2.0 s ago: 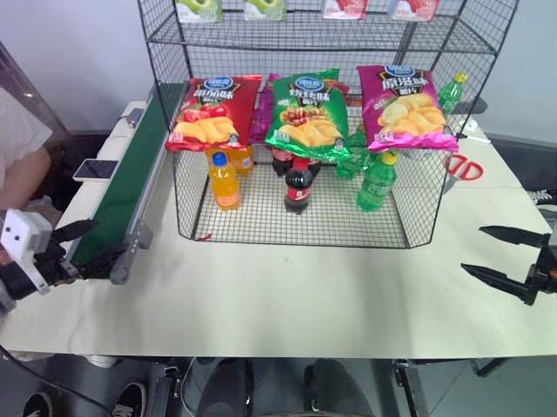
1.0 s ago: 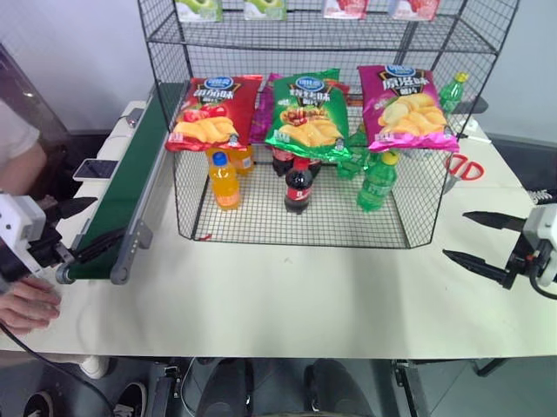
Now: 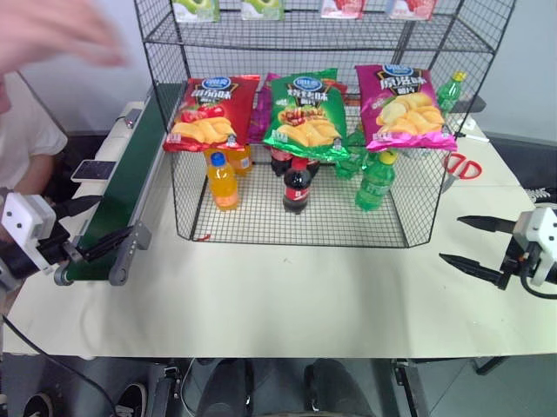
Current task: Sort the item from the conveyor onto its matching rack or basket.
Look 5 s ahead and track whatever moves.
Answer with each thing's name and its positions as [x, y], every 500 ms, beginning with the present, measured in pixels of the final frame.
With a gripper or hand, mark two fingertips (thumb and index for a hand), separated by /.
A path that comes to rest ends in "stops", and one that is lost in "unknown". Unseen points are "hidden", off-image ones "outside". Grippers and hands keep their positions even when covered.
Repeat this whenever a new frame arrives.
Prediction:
green chip bag: [307, 116] [307, 116] [298, 119] [103, 148] [56, 58] [135, 40] [146, 82] [151, 117] [145, 132] [136, 150] [126, 170]
left gripper: [102, 197]/[134, 228] [111, 199]/[139, 228] [113, 201]/[141, 230] [114, 204]/[144, 234] [115, 206]/[145, 233] [115, 208]/[145, 235] [112, 210]/[143, 237] [106, 211]/[139, 238] [73, 224]/[107, 261] [53, 229]/[84, 268] [51, 225]/[79, 262]
right gripper: [457, 218]/[439, 254] [457, 214]/[439, 250] [454, 216]/[437, 253] [454, 213]/[437, 250] [452, 211]/[433, 248] [444, 209]/[427, 246] [426, 207]/[411, 245] [396, 207]/[382, 246] [357, 209]/[348, 250] [331, 218]/[327, 260] [321, 225]/[318, 270]
hand on the left: [87, 57]/[127, 59] [283, 84]/[308, 76] [268, 82]/[285, 75] [97, 94]/[124, 42] outside [111, 40]/[121, 34] [76, 103]/[84, 106] outside outside outside [77, 169]/[95, 161]

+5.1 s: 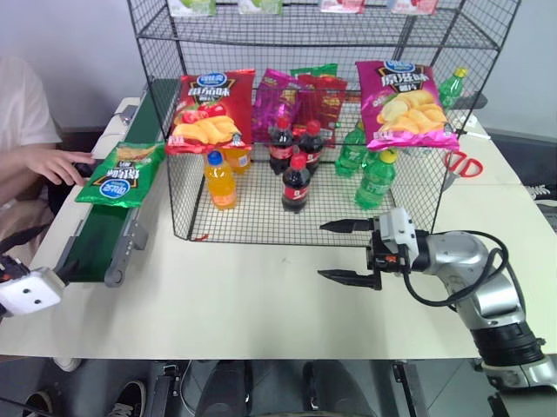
green chip bag: [124, 174] [113, 198] [101, 228] [97, 231] [94, 217] [154, 236] [227, 241] [266, 224] [261, 233] [258, 223] [260, 233]
smartphone: [88, 169] [74, 170] [54, 158] [41, 151] [17, 162] [19, 164] [25, 162] stops
left gripper: [50, 224]/[78, 261] [57, 226]/[84, 262] [66, 225]/[90, 263] [75, 236]/[79, 244] [77, 235]/[74, 242] [131, 254]/[135, 258] [199, 261]/[205, 265] [238, 244]/[244, 248] [232, 252]/[238, 255] [231, 243]/[236, 246] [235, 248]/[240, 252]
right gripper: [319, 227]/[317, 272] [321, 227]/[319, 271] [322, 226]/[319, 270] [322, 226]/[319, 269] [323, 224]/[319, 268] [322, 227]/[321, 268] [321, 231]/[323, 268] [326, 230]/[321, 262] [318, 226]/[312, 257] stops
hand on the left: [77, 169]/[95, 161] [58, 162]/[66, 184] [42, 154]/[50, 173] [30, 154]/[47, 172] [10, 162]/[33, 173] [7, 166]/[23, 175] stops
hand on the right: outside outside [37, 124]/[44, 142] [38, 142]/[28, 162] [9, 155]/[4, 170] [23, 152]/[8, 172] [36, 149]/[15, 168] stops

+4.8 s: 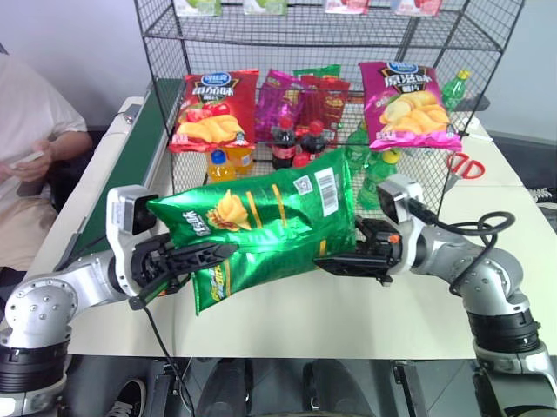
green chip bag: [261, 227] [259, 242] [259, 244] [279, 177] [304, 116] [314, 108] [318, 104] [315, 103] [307, 103] [299, 109] [304, 113]
left gripper: [234, 244]/[239, 248] [236, 255]/[241, 258] [228, 253]/[233, 256] [203, 230]/[205, 246] [185, 213]/[189, 234] [188, 209]/[197, 233] [189, 208]/[201, 233] [191, 209]/[205, 233] [195, 210]/[210, 234] [199, 209]/[213, 233] [170, 211]/[192, 234]
right gripper: [319, 228]/[312, 261] [319, 230]/[312, 258] [307, 243]/[304, 248] [320, 188]/[316, 192] [335, 136]/[333, 137] [336, 124]/[335, 119] [333, 120]/[334, 110] [326, 121]/[332, 102] [300, 132]/[316, 92] [265, 131]/[297, 84] [324, 197]/[348, 157]

